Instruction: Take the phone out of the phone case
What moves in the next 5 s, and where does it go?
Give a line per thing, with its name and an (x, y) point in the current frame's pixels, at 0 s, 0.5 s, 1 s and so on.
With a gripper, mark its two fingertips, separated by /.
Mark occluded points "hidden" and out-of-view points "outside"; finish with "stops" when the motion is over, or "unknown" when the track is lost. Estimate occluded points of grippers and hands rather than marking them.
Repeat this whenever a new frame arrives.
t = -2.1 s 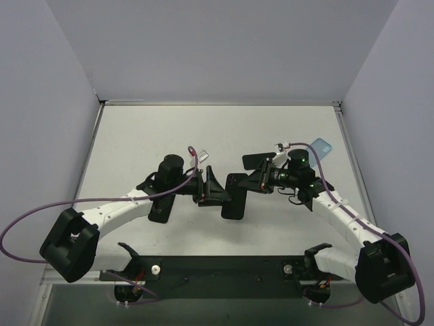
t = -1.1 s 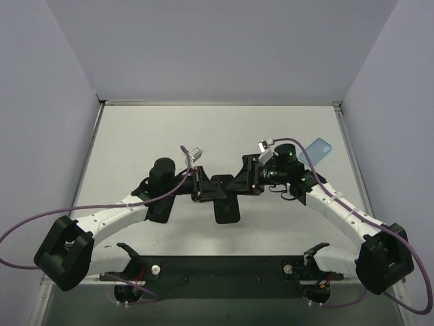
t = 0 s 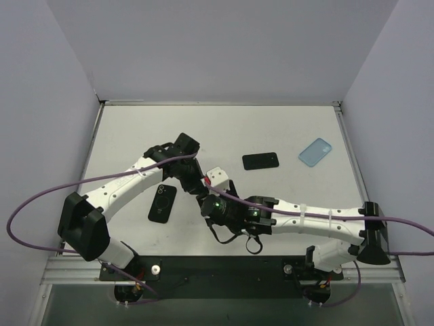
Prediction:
purple phone: hidden hidden (188, 188) (236, 191) (230, 188) (218, 183) (216, 183) (216, 182) (215, 181) (209, 166) (202, 150)
black phone case: (203, 197) hidden (188, 188) (236, 191) (230, 188) (218, 183) (216, 183) (216, 182) (215, 181) (209, 166) (202, 150)
robot's left gripper: (207, 193)/(209, 192) (202, 197)/(205, 196) (200, 201)/(218, 192) (199, 193)/(214, 184) (212, 193)/(219, 185) (216, 186)/(219, 180) (218, 182)/(218, 182) (217, 180)/(217, 179) (216, 179)/(217, 178) (216, 173)/(216, 172) (206, 149)/(205, 148)
robot's right gripper: (208, 209)/(224, 200) (205, 207)/(212, 204) (213, 204)/(217, 203) (240, 199)/(244, 199) (231, 195)/(233, 196) (219, 190)/(220, 192) (217, 192)/(217, 194) (230, 195)/(232, 199) (226, 194)/(228, 197) (228, 187)/(228, 189) (223, 159)/(221, 161)

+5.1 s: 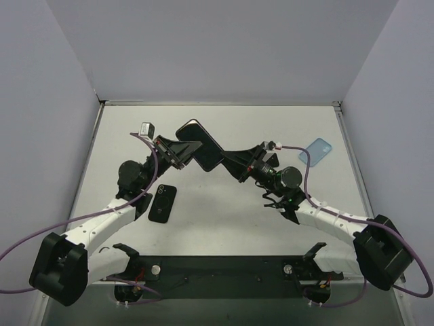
purple phone: (200, 145) (192, 132) (185, 120) (182, 113) (187, 115) (190, 117) (193, 120) (201, 140) (227, 169) hidden hidden
black phone case: (200, 145) (192, 132) (185, 120) (182, 113) (187, 115) (190, 117) (193, 120) (201, 140) (227, 169) hidden hidden
robot's left gripper: (203, 144)/(202, 143) (195, 131)/(193, 131) (186, 113)/(184, 113) (184, 112)/(182, 111) (190, 113)/(188, 112) (191, 113)/(189, 112) (199, 120)/(198, 119) (197, 129)/(195, 128) (215, 177)/(213, 167) (214, 190)/(217, 180) (215, 207)/(224, 196)
robot's right gripper: (221, 152)/(219, 155) (217, 135)/(214, 139) (208, 114)/(204, 118) (207, 114)/(202, 117) (211, 120)/(207, 123) (211, 122)/(209, 125) (206, 133)/(207, 136) (203, 141)/(202, 143) (231, 177)/(233, 178) (262, 198)/(266, 198) (251, 208)/(254, 208)

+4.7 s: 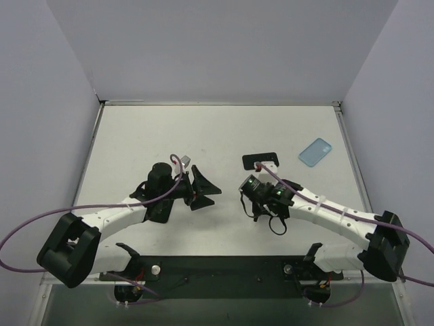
purple phone: hidden hidden hidden hidden hidden (234, 204) (233, 199) (228, 190) (218, 180) (225, 159) (227, 155)
black phone case: hidden hidden hidden hidden (239, 205) (238, 204) (237, 199) (244, 190) (268, 181) (317, 168) (318, 176)
robot's left gripper: (214, 202)/(221, 191) (219, 214)/(228, 204) (229, 212)/(237, 205) (228, 213)/(238, 209) (232, 212)/(238, 210) (232, 213)/(233, 213) (229, 209)/(230, 209) (216, 202)/(218, 201) (211, 190)/(212, 190) (219, 169)/(220, 168) (218, 165)/(223, 162)
robot's right gripper: (258, 207)/(262, 207) (246, 210)/(249, 209) (241, 214)/(245, 213) (239, 215)/(243, 214) (239, 215)/(242, 215) (235, 215)/(239, 214) (234, 212)/(238, 211) (245, 203)/(249, 203) (270, 187)/(273, 188) (315, 170)/(317, 173) (316, 174)/(322, 191)

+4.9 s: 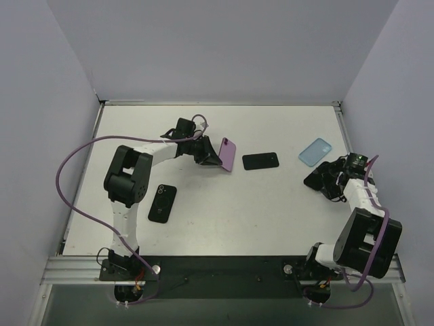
phone in black ring-marked case: (162, 204) (162, 204) (162, 204) (162, 204) (162, 204) (169, 203) (196, 202) (207, 203) (209, 204) (224, 198) (220, 200)
robot's left gripper: (220, 164)/(222, 163) (195, 172)/(212, 167) (154, 198)/(175, 197) (151, 206)/(173, 207) (149, 206)/(171, 207) (155, 206)/(173, 206) (192, 205)/(209, 202) (199, 209)/(214, 205) (200, 210)/(216, 206) (200, 202)/(212, 196) (214, 203)/(220, 196)
robot's right gripper: (316, 173)/(321, 189) (317, 177)/(326, 194) (299, 178)/(311, 194) (298, 178)/(310, 194) (297, 177)/(308, 193) (293, 177)/(304, 192) (249, 195)/(259, 201) (220, 184)/(231, 190) (211, 189)/(214, 190) (228, 181)/(231, 182) (223, 182)/(224, 183)

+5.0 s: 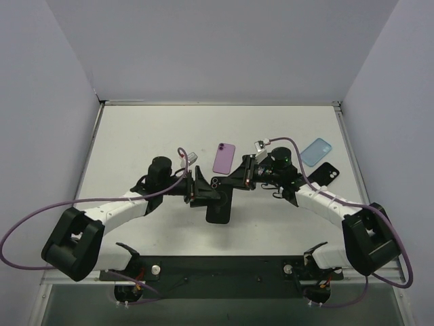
phone in black ring-marked case: (220, 200) (216, 198) (210, 192) (199, 194) (185, 190) hidden hidden (224, 188) (215, 183) (209, 180) (208, 177)
robot's left gripper: (214, 203)/(220, 196) (218, 197)/(219, 196) (212, 189)/(213, 187) (207, 191)/(209, 190) (202, 193)/(204, 192) (201, 193)/(204, 192) (198, 193)/(215, 184) (202, 193)/(210, 183) (209, 187)/(212, 179) (208, 182)/(210, 176) (208, 174)/(208, 173)
robot's right gripper: (222, 182)/(223, 183) (218, 181)/(219, 183) (226, 190)/(241, 190) (203, 209)/(220, 200) (197, 204)/(209, 198) (202, 201)/(205, 199) (232, 198)/(236, 197) (233, 191)/(236, 192) (219, 185)/(220, 186) stops

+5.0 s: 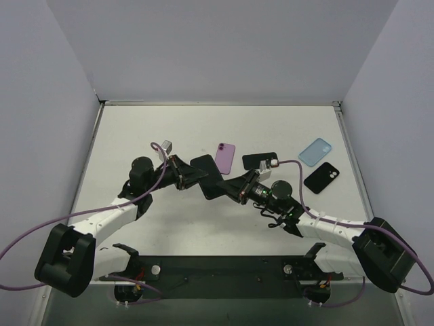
phone in black ring-marked case: (208, 177) (208, 177) (207, 176) (206, 175) (200, 160) (191, 138) (185, 125) (185, 125) (186, 128) (188, 130) (203, 150)
robot's left gripper: (208, 174)/(208, 173) (207, 174)/(207, 173) (207, 174)/(207, 172) (205, 172)/(205, 171) (198, 154)/(198, 153) (188, 128)/(186, 127) (183, 121)/(181, 120) (186, 124)/(184, 123) (184, 125)/(182, 124) (188, 127)/(187, 126) (204, 149)/(203, 145)
robot's right gripper: (217, 184)/(217, 186) (219, 186)/(219, 189) (221, 186)/(221, 189) (222, 182)/(222, 185) (218, 163)/(217, 166) (212, 133)/(209, 136) (207, 125)/(203, 129) (210, 132)/(206, 135) (204, 136)/(204, 139) (197, 140)/(198, 144) (213, 156)/(214, 159)

